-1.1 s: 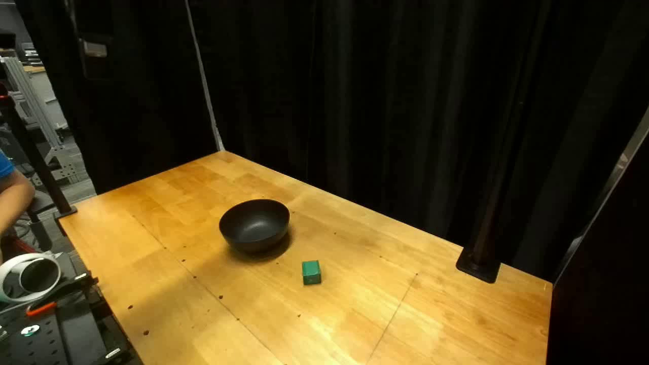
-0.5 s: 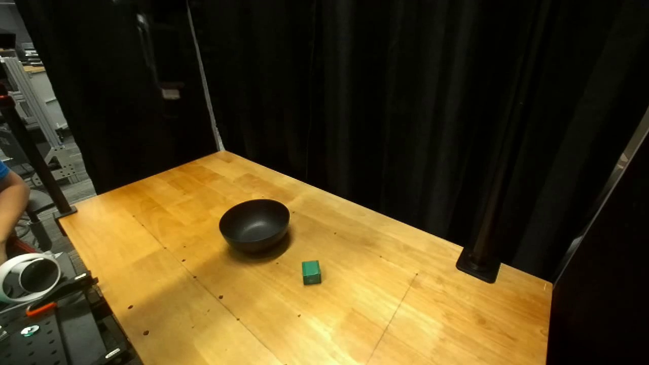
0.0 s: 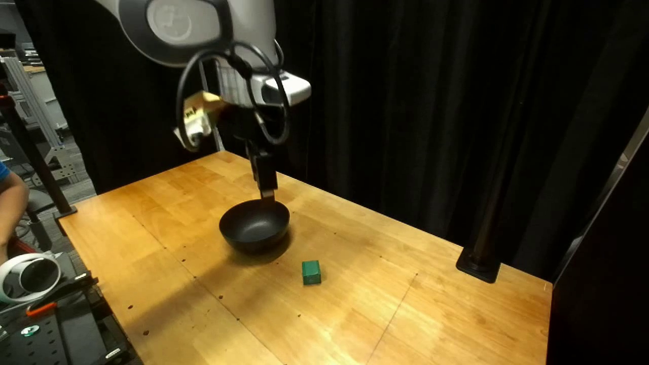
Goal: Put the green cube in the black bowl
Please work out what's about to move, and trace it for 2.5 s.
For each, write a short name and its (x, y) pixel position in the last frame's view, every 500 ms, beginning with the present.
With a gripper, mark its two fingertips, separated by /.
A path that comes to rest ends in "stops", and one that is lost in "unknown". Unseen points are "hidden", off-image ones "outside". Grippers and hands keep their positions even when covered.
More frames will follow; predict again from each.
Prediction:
green cube: (311, 272) (311, 272) (311, 272) (311, 265) (311, 258) (265, 199)
gripper: (270, 207)/(262, 183) (294, 263)/(288, 234) (299, 283)/(298, 251) (311, 288)/(310, 266) (311, 271)/(311, 255) (263, 209)/(265, 194)

